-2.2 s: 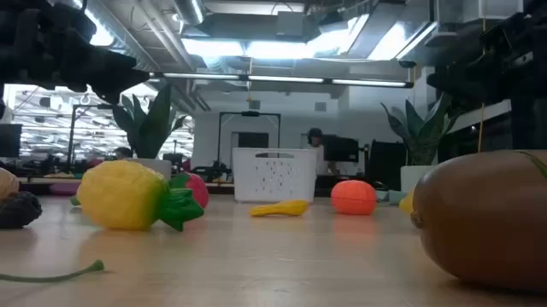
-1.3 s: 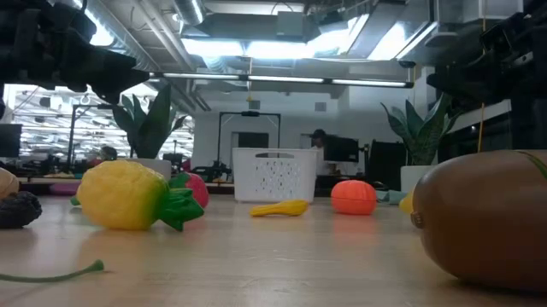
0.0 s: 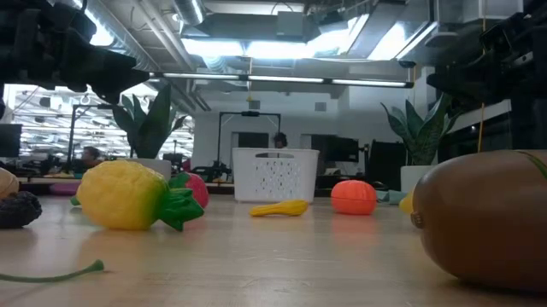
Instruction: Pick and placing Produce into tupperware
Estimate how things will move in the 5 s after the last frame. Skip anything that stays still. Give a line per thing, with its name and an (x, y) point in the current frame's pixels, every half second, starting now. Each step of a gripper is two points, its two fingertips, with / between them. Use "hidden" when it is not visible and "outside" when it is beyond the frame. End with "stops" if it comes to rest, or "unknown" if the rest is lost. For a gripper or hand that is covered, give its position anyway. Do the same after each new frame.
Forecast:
robot's left gripper: (148, 77)/(135, 65) (148, 77)/(135, 65) (148, 77)/(135, 65) (148, 77)/(135, 65) (148, 76)/(135, 65) (149, 75)/(138, 65) (150, 75)/(138, 65) (152, 80)/(144, 71) (153, 82)/(146, 71) (156, 54)/(149, 41) (177, 84)/(172, 72)
robot's right gripper: (431, 81)/(430, 82) (431, 81)/(430, 82) (431, 81)/(430, 82) (431, 81)/(430, 82) (431, 81)/(430, 82) (431, 82)/(430, 83) (430, 81)/(428, 83) (434, 74)/(421, 87) (437, 57)/(422, 71) (433, 44)/(419, 58) (432, 74)/(417, 89)

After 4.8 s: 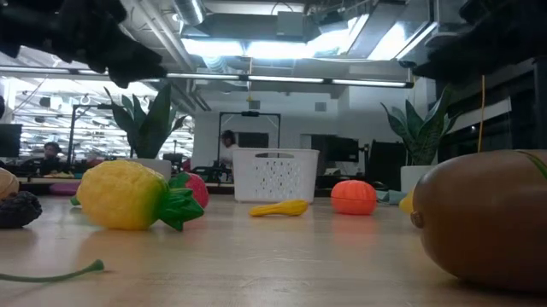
robot's left gripper: (169, 75)/(162, 63) (185, 94)/(179, 85) (185, 111)/(181, 104) stops
robot's right gripper: (431, 63)/(415, 77) (435, 107)/(421, 118) (432, 129)/(421, 138) (427, 124)/(419, 136) (443, 110)/(435, 119) (450, 158)/(449, 158) (446, 160)/(444, 159) (447, 169)/(445, 168) (448, 189)/(447, 187) (447, 204)/(447, 202) (433, 218)/(434, 213)

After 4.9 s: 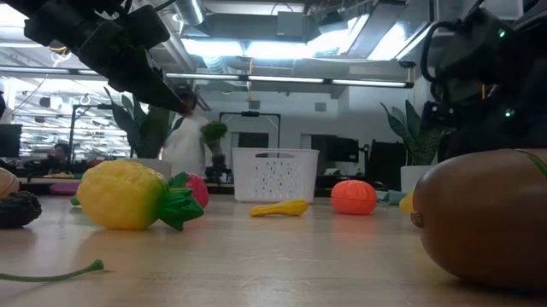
small red toy fruit with green stem: hidden hidden hidden hidden (397, 134) (400, 94) (403, 88) (404, 85) (386, 96) (343, 100) (304, 107)
robot's left gripper: (186, 110)/(180, 105) (186, 110)/(180, 105) (186, 110)/(180, 105) (186, 110)/(180, 105) (192, 86)/(185, 78) (170, 68)/(161, 60) (164, 72)/(155, 64) (166, 71)/(160, 63) (168, 73)/(166, 66) (177, 79)/(175, 75) (184, 88)/(183, 84)
robot's right gripper: (437, 215)/(437, 211) (431, 219)/(432, 213) (431, 217)/(432, 214) (418, 206)/(419, 204) (390, 154)/(390, 156) (393, 94)/(391, 99) (398, 85)/(394, 91) (392, 85)/(390, 91) (378, 95)/(378, 99) (330, 96)/(332, 99) (289, 104)/(293, 107)

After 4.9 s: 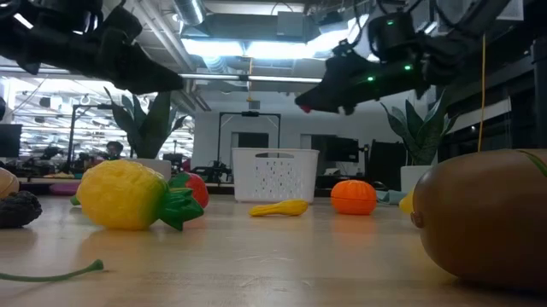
small red toy fruit with green stem: (306, 104) (297, 118) (292, 120) (290, 137) hidden hidden hidden hidden hidden hidden hidden
robot's left gripper: (184, 86)/(183, 82) (184, 89)/(182, 84) (184, 91)/(182, 85) (183, 91)/(182, 86) (183, 92)/(181, 87) (183, 93)/(181, 89) (183, 93)/(181, 88) (184, 89)/(182, 83) (184, 87)/(182, 81) (184, 87)/(182, 81) (178, 70)/(168, 61)
robot's right gripper: (295, 104)/(299, 106) (283, 120)/(286, 122) (286, 122)/(288, 125) (278, 146)/(281, 147) (284, 161)/(288, 162) (280, 154)/(286, 157) (286, 116)/(289, 121) (338, 84)/(337, 91) (389, 74)/(382, 81) (400, 74)/(390, 85) (401, 75)/(390, 85)

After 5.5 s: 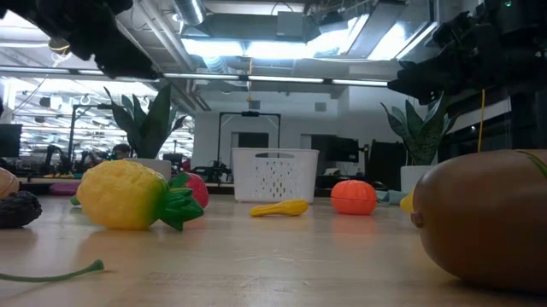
green toy vegetable: (107, 198) (107, 198) (107, 198) (107, 198) (107, 198) (107, 198) (105, 198) (104, 198) (106, 198) (113, 189) (138, 143)
robot's left gripper: (156, 79)/(150, 68) (144, 86)/(143, 77) (115, 124)/(124, 126) (108, 144)/(120, 148) (111, 159)/(124, 164) (106, 171)/(119, 178) (101, 188)/(113, 195) (102, 200)/(115, 207) (104, 202)/(113, 206) (103, 197)/(111, 201) (134, 149)/(141, 148)
robot's right gripper: (399, 77)/(389, 86) (400, 82)/(390, 91) (401, 87)/(392, 96) (403, 96)/(393, 106) (401, 109)/(392, 119) stops

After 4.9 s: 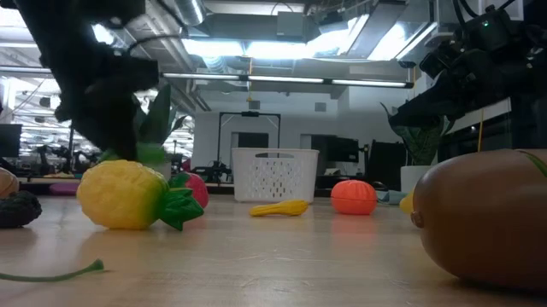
green toy vegetable: (132, 156) (159, 90) (177, 78) (198, 41) (213, 50) (221, 64) (226, 80) (233, 93) (255, 101) (270, 113) (267, 123)
robot's left gripper: (128, 163)/(135, 163) (156, 97)/(161, 92) (175, 86)/(177, 79) (197, 55)/(191, 45) (214, 65)/(208, 57) (225, 81)/(222, 74) (229, 96)/(229, 91) (228, 103)/(229, 99) (256, 109)/(259, 106) (271, 124)/(274, 121) (263, 123)/(265, 120)
robot's right gripper: (399, 113)/(391, 122) (399, 112)/(390, 121) (402, 94)/(389, 105) (419, 74)/(397, 88) (424, 61)/(399, 75) (403, 74)/(387, 86) (386, 88)/(380, 96) (384, 90)/(380, 98) stops

